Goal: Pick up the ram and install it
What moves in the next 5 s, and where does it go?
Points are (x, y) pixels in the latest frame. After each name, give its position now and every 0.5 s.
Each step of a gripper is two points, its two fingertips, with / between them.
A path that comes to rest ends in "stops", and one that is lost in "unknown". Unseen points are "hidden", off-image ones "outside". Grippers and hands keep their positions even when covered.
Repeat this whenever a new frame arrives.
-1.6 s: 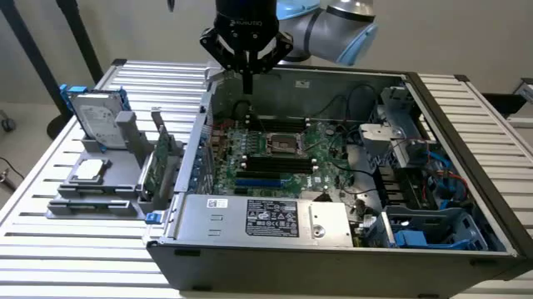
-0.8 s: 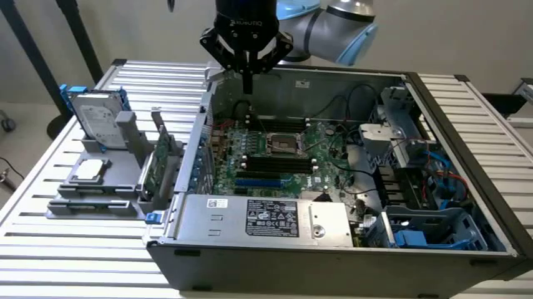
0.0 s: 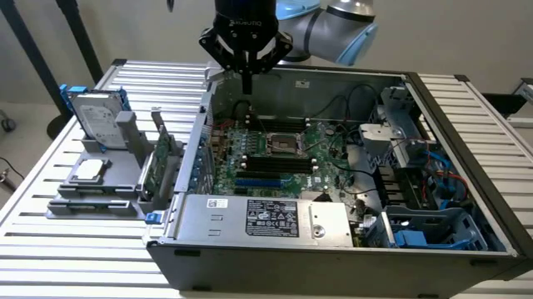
gripper: (248, 90)/(248, 90) (236, 94)/(236, 94) (221, 97)/(221, 97) (206, 99)/(206, 99) (191, 101)/(190, 101) (175, 104)/(175, 104) (159, 106)/(158, 106) (143, 108)/(142, 108) (126, 110)/(126, 110) (110, 112)/(109, 112) (93, 114)/(93, 114)

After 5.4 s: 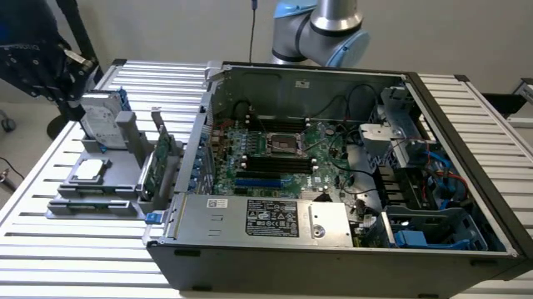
gripper: (80, 115)/(80, 115) (67, 117)/(66, 117) (58, 119)/(58, 119) (54, 121)/(53, 121) (52, 122)/(51, 122) (52, 122)/(51, 122) (52, 122)/(51, 122) (51, 122)/(51, 122) (52, 124)/(51, 124) stops

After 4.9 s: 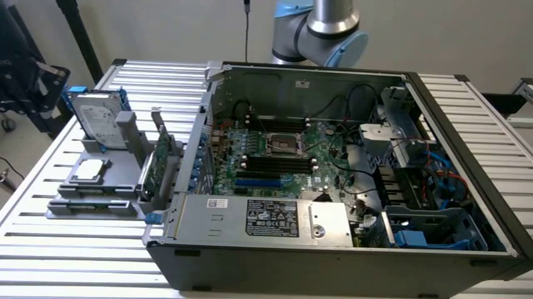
gripper: (51, 127)/(51, 127) (52, 128)/(51, 128) (52, 129)/(51, 129) (52, 130)/(51, 130) (52, 131)/(52, 131) (52, 132)/(52, 133) (52, 134)/(52, 134) stops

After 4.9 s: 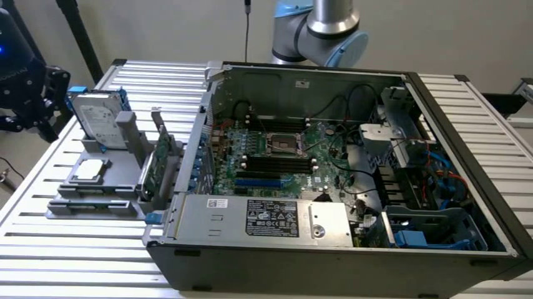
gripper: (52, 138)/(52, 138) (53, 139)/(52, 139) (53, 140)/(52, 140) (53, 140)/(52, 141) (53, 141)/(52, 142) (53, 142)/(53, 142) (54, 142)/(54, 142) (59, 138)/(51, 148) (63, 140)/(50, 155) (66, 144)/(52, 161) (69, 149)/(55, 167)

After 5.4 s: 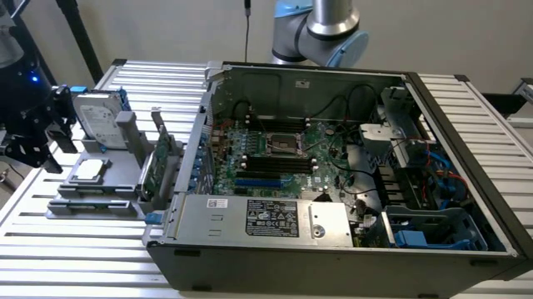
gripper: (71, 153)/(57, 171) (72, 157)/(58, 175) (71, 158)/(58, 176) (70, 161)/(56, 180) (69, 166)/(56, 185) (71, 171)/(58, 190) (73, 175)/(60, 193) (76, 178)/(63, 197) (78, 181)/(66, 200) (81, 183)/(69, 202) (83, 186)/(72, 204)

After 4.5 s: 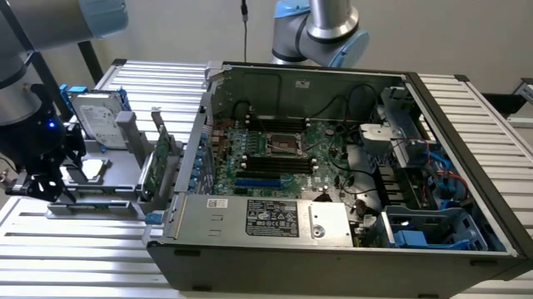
gripper: (81, 183)/(69, 202) (83, 186)/(72, 204) (85, 187)/(75, 206) (88, 190)/(77, 209) (89, 192)/(79, 211) (91, 193)/(81, 211) stops

